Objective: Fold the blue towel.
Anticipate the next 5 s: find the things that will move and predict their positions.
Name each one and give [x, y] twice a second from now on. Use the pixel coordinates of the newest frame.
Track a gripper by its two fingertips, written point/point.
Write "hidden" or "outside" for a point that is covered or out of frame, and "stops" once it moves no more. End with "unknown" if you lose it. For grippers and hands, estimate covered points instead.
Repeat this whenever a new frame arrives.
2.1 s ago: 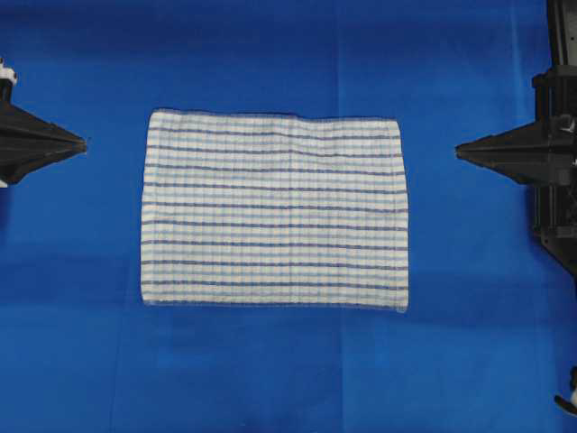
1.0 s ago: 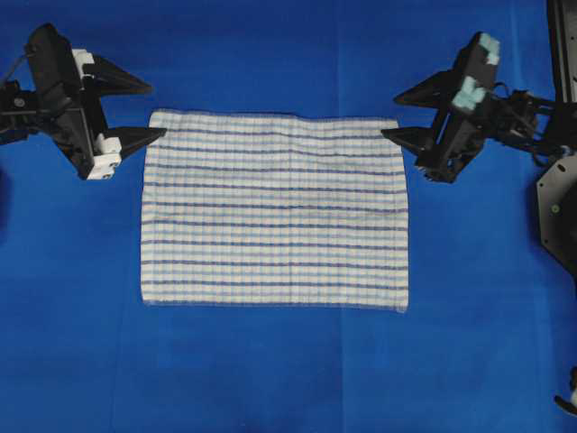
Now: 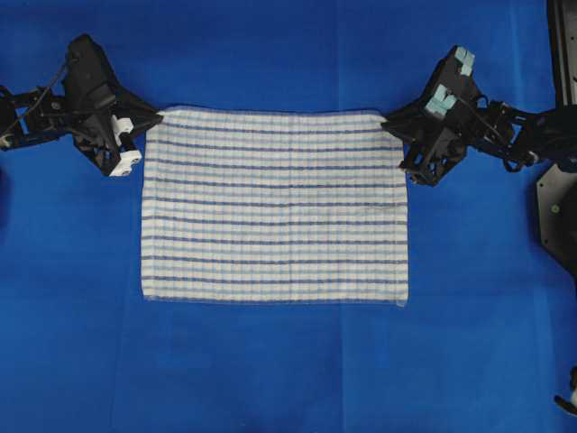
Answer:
blue-striped white towel: [275, 207] [275, 207] [276, 209] [278, 223] [277, 236] [276, 245] [274, 252] stops
robot's left gripper: [158, 117]/[160, 122] [176, 125]/[177, 131] [178, 134]/[180, 139] [175, 185]/[176, 191] [165, 242]/[164, 249] [158, 248]/[157, 254] [156, 253]/[154, 259] [160, 240]/[150, 290] [173, 209]/[170, 259] [179, 197]/[180, 239] [180, 217]/[180, 222]
robot's right gripper: [387, 130]/[392, 123] [387, 124]/[389, 121] [387, 129]/[390, 125] [401, 167]/[403, 162] [409, 213]/[410, 208] [400, 230]/[401, 226] [390, 253]/[391, 248] [390, 290]/[397, 240] [385, 246]/[395, 199] [380, 228]/[395, 185] [384, 219]/[385, 216]

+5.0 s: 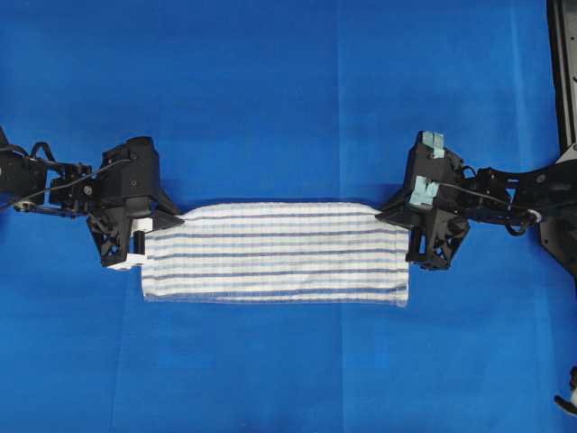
blue-striped white towel: [275, 253] [277, 248] [285, 227] [296, 198] [338, 178] [364, 178] [334, 178] [311, 179] [292, 177] [281, 176] [279, 178]
robot's left gripper: [180, 217]/[180, 222] [176, 216]/[176, 221] [181, 224]/[181, 230] [244, 239]/[244, 245] [338, 260]/[338, 266] [374, 266]/[374, 272] [341, 262]/[342, 267] [297, 261]/[298, 265] [281, 249]/[290, 288] [240, 242]/[247, 285] [209, 176]/[213, 224]
robot's right gripper: [384, 219]/[385, 216] [387, 220]/[388, 218] [398, 222]/[399, 219] [378, 148]/[379, 146] [386, 77]/[388, 74] [382, 62]/[383, 59] [340, 57]/[341, 54] [296, 56]/[297, 53] [274, 71]/[286, 42] [278, 80]/[297, 29] [328, 78]/[350, 24]

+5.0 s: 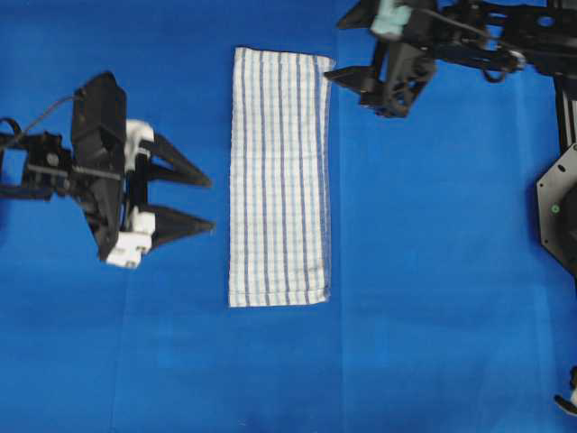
blue-striped white towel: [279, 178] [279, 178] [279, 178] [279, 178] [279, 178] [279, 176] [278, 172] [278, 172] [278, 194] [278, 221] [278, 231]
robot's left gripper: [209, 179]/[213, 227] [208, 136]/[216, 184] [213, 73]/[231, 115] [225, 45]/[248, 80] [236, 44]/[259, 76] [245, 56]/[251, 64] [248, 54]/[251, 59] [255, 50]/[258, 55] [256, 103]/[259, 109] [248, 194]/[249, 201] [245, 245]/[245, 253]
robot's right gripper: [326, 77]/[347, 24] [349, 84]/[372, 34] [338, 79]/[367, 38] [318, 81]/[350, 48] [307, 81]/[339, 54] [317, 69]/[321, 66] [316, 65]/[319, 62] [319, 58]/[322, 55] [328, 110]/[330, 106] [328, 194]/[329, 190] [324, 237]/[325, 232]

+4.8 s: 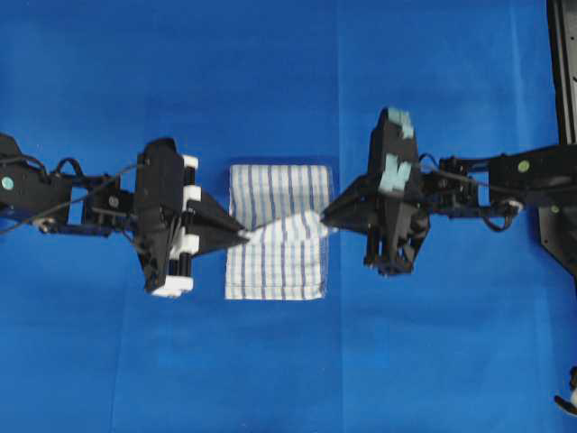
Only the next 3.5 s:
robot's left gripper: [247, 233]/[247, 240] [244, 253]/[244, 260] [243, 253]/[243, 264] [238, 239]/[235, 284] [215, 232]/[207, 281] [163, 206]/[152, 259] [102, 188]/[89, 240] unknown
robot's right gripper: [327, 223]/[328, 219] [318, 244]/[320, 239] [312, 258]/[313, 253] [309, 290]/[319, 238] [328, 273]/[332, 215] [409, 235]/[403, 170] [460, 226]/[453, 162] unknown

